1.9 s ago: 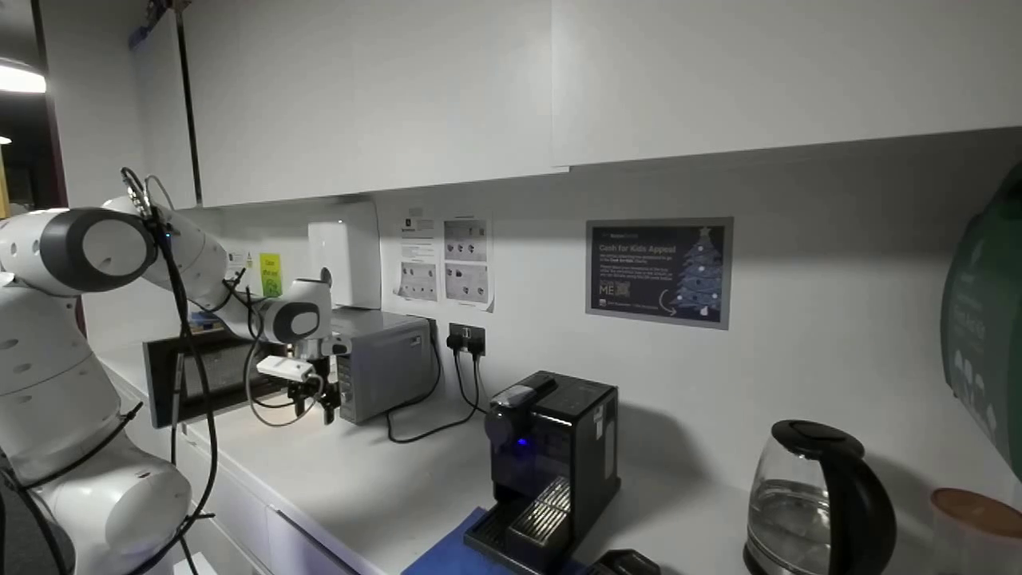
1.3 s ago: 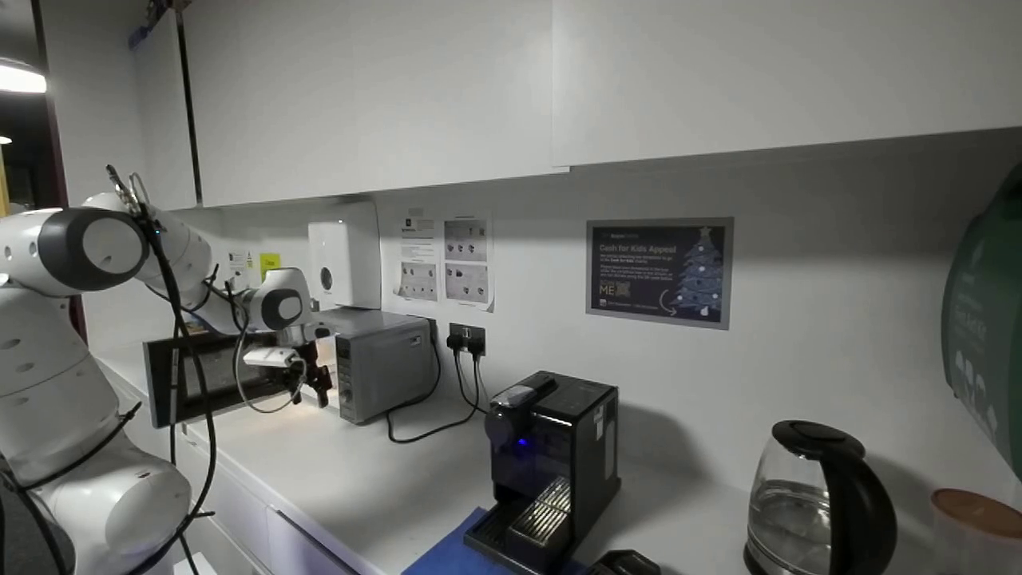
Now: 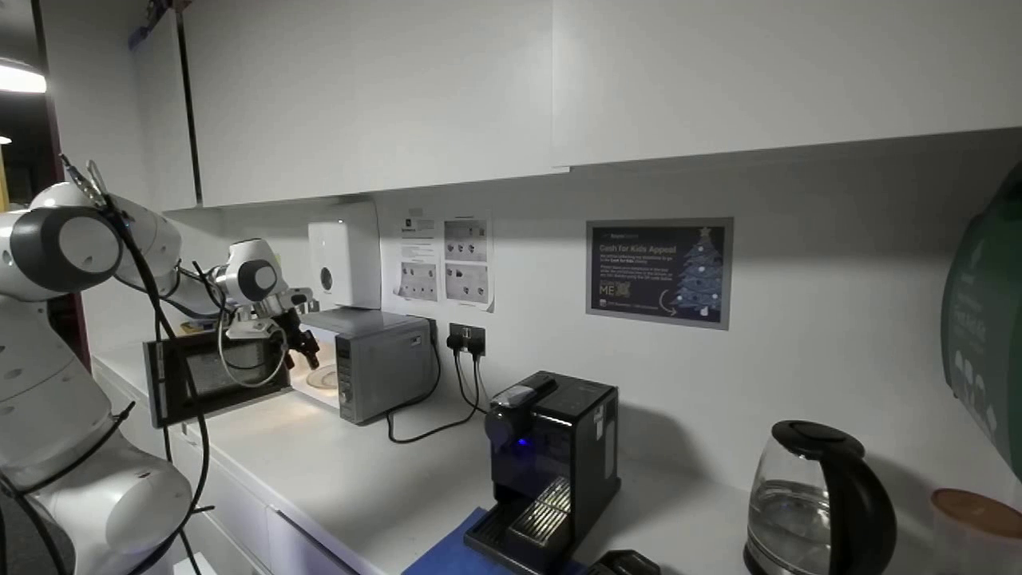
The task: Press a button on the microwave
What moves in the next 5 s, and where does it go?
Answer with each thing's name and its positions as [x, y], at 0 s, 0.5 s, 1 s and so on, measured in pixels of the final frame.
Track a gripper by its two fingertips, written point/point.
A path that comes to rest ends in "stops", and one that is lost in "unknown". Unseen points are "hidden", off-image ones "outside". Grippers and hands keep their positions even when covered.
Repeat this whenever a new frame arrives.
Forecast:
gripper: [316, 368]/[293, 368] [318, 351]/[294, 350] [324, 357]/[300, 362] [301, 374]/[275, 375] [270, 376]/[241, 368] [279, 380]/[249, 375] [287, 391]/[265, 390] [267, 402]/[264, 403] [251, 416]/[251, 416] [261, 425]/[261, 425] [282, 409]/[282, 409]

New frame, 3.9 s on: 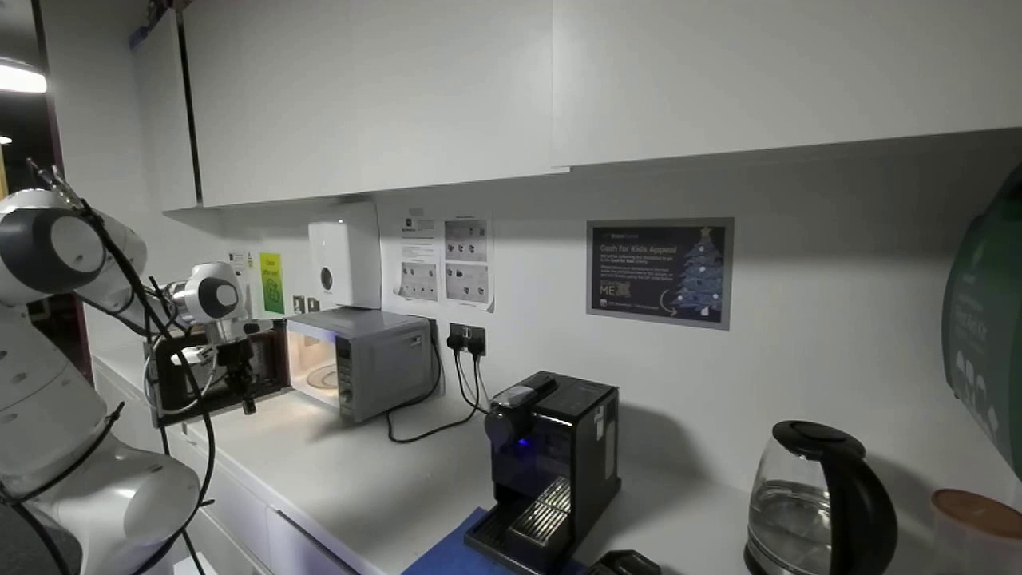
gripper: [252, 413]/[252, 413] [259, 424]/[258, 424] [282, 409]/[282, 409] [281, 410]/[280, 410] [292, 422]/[292, 422] [314, 422]/[314, 422] [320, 418]/[320, 417] [316, 419]/[316, 419] [315, 421]/[315, 421] [321, 422]/[321, 422] [327, 422]/[327, 422]

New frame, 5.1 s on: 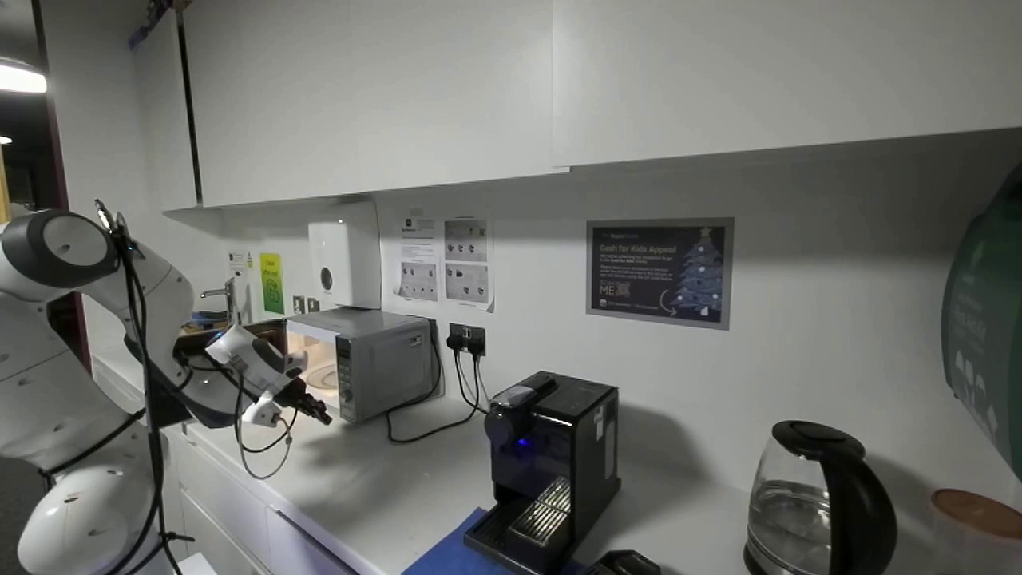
gripper: [328, 422]/[328, 422] [332, 419]/[332, 419] [337, 420]/[337, 420] [347, 417]/[347, 417] [349, 416]/[349, 416] [349, 413]/[349, 413] [349, 413]/[349, 413] [348, 413]/[348, 413] [339, 405]/[339, 405] [311, 398]/[311, 398] [282, 404]/[282, 404]

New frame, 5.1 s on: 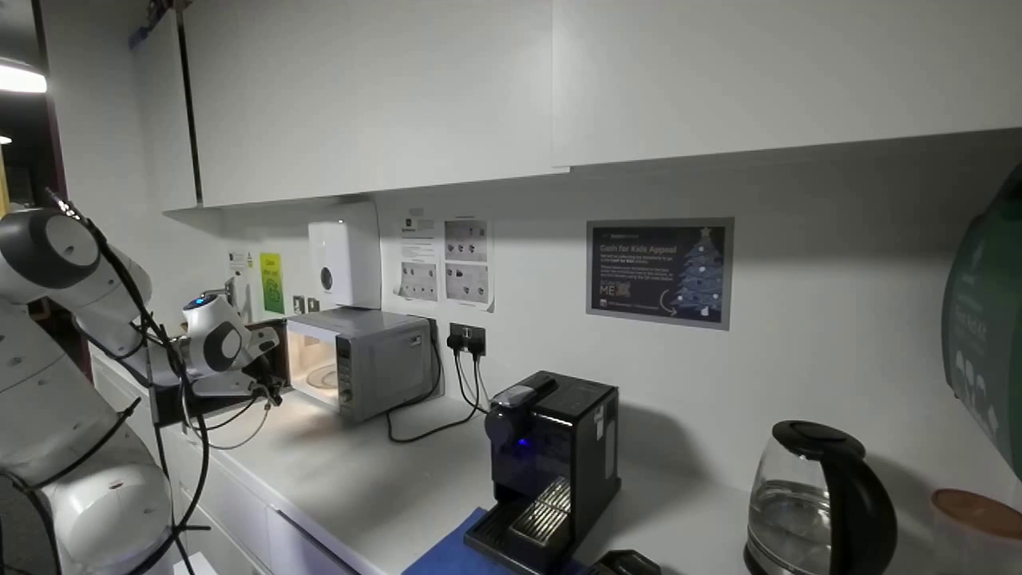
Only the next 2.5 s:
gripper: [279, 403]/[279, 403] [262, 393]/[261, 393] [250, 386]/[249, 386] [246, 383]/[246, 383] [249, 380]/[245, 381] [257, 376]/[235, 378]

